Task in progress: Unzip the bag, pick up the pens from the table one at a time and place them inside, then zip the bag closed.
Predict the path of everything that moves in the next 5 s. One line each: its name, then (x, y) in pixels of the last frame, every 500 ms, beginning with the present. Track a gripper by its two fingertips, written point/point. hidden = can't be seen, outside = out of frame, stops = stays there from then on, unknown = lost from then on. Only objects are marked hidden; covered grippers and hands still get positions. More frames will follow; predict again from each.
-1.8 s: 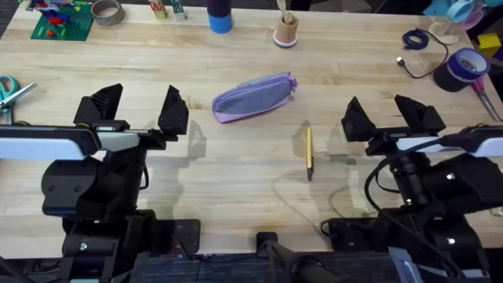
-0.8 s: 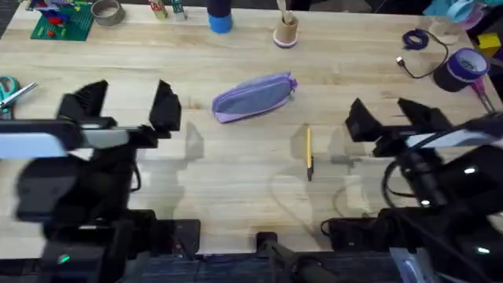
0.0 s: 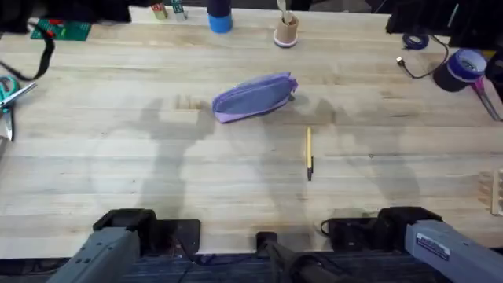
robot's left gripper: outside outside (124, 13)/(180, 36) (163, 31)/(195, 84) (165, 38)/(194, 91) (190, 62)/(207, 99) (206, 73)/(214, 104) (215, 78)/(221, 103) (227, 83)/(231, 107) (230, 95)/(230, 95) (231, 95)/(231, 95)
robot's right gripper: (395, 25)/(447, 29) (395, 24)/(448, 28) (395, 24)/(448, 28) (395, 24)/(448, 28) (395, 24)/(448, 28) (395, 24)/(448, 28) (395, 24)/(448, 28) (396, 24)/(448, 28) (396, 24)/(448, 28) (396, 24)/(448, 28) (369, 42)/(413, 37)

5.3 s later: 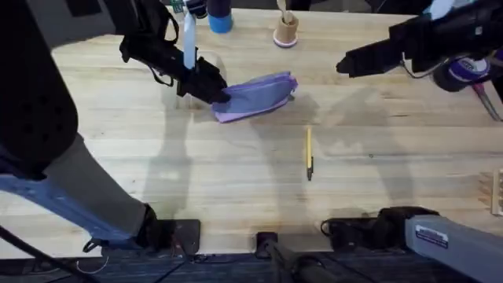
robot's right gripper: (340, 66)/(372, 54) (340, 63)/(371, 50) (340, 63)/(371, 49) (322, 72)/(349, 60) (299, 80)/(322, 66) (288, 86)/(309, 72) (284, 89)/(302, 76) (289, 81)/(294, 77) (291, 79)/(291, 79) (295, 69)/(295, 69) (291, 73)/(292, 73)

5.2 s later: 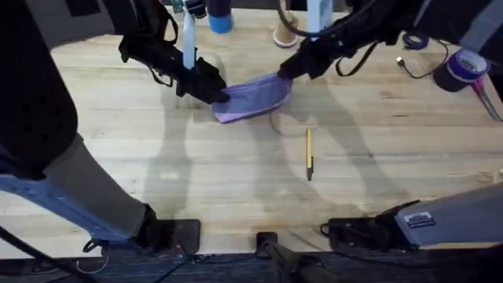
robot's right gripper: (280, 73)/(280, 73) (248, 77)/(248, 77) (251, 76)/(251, 76) (274, 81)/(301, 52) (274, 70)/(310, 59) (273, 64)/(311, 64) (275, 64)/(313, 66) (276, 67)/(315, 73) (256, 81)/(292, 85) (252, 81)/(286, 87) (261, 83)/(278, 87)

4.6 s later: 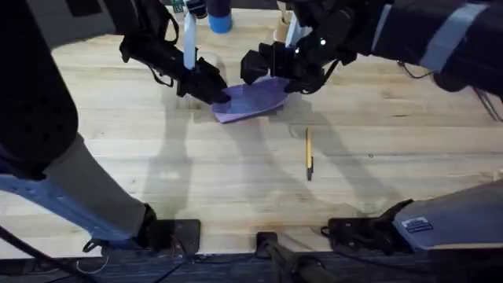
purple zippered pencil bag: (253, 99) (252, 100) (253, 101) (253, 101) (258, 100) (259, 100) (259, 100) (259, 100) (260, 99) (266, 90) (274, 79)
robot's left gripper: (231, 95)/(231, 95) (231, 95)/(231, 95) (231, 96)/(231, 96) (231, 96)/(231, 96) (235, 95)/(235, 95) (236, 94)/(236, 94) (236, 94)/(236, 94) (236, 94)/(236, 94) (236, 94)/(236, 94) (239, 89)/(239, 89) (242, 85)/(242, 85)
robot's right gripper: (252, 81)/(286, 88) (264, 84)/(276, 87) (270, 88)/(274, 88) (275, 87)/(275, 87) (283, 79)/(283, 79) (285, 77)/(285, 77) (285, 77)/(286, 77) (285, 77)/(286, 77) (286, 77)/(286, 77) (289, 60)/(289, 60) (295, 45)/(295, 46)

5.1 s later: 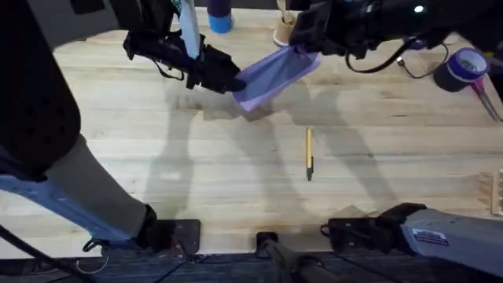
purple zippered pencil bag: (276, 76) (283, 69) (283, 68) (283, 67) (283, 67) (280, 81) (265, 93) (260, 97) (260, 97) (279, 78) (259, 105)
robot's left gripper: (244, 83)/(244, 83) (247, 80)/(247, 80) (247, 80)/(247, 80) (247, 80)/(247, 80) (246, 81)/(246, 81) (244, 83)/(244, 84) (236, 91)/(236, 91) (232, 93)/(232, 93) (232, 93)/(232, 93) (244, 86)/(244, 86) (232, 94)/(232, 94)
robot's right gripper: (298, 40)/(298, 40) (309, 26)/(309, 26) (309, 25)/(309, 25) (309, 22)/(309, 22) (310, 21)/(311, 21) (313, 43)/(313, 43) (300, 67)/(300, 67) (294, 73)/(294, 73) (294, 72)/(294, 72) (321, 37)/(321, 37) outside

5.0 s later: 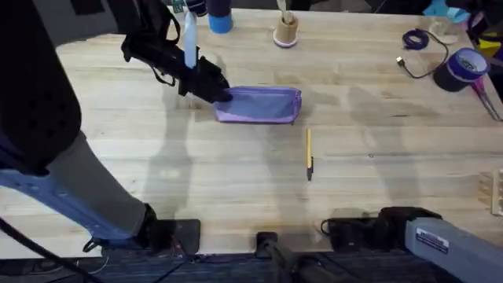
robot's right gripper: outside (396, 16)/(406, 27) (356, 62)/(398, 75) (344, 77)/(388, 78) (311, 99)/(348, 96) (299, 107)/(333, 106) (291, 101)/(324, 101) (281, 104)/(307, 104) (282, 100)/(300, 101) (289, 100)/(295, 101) (291, 101)/(292, 101)

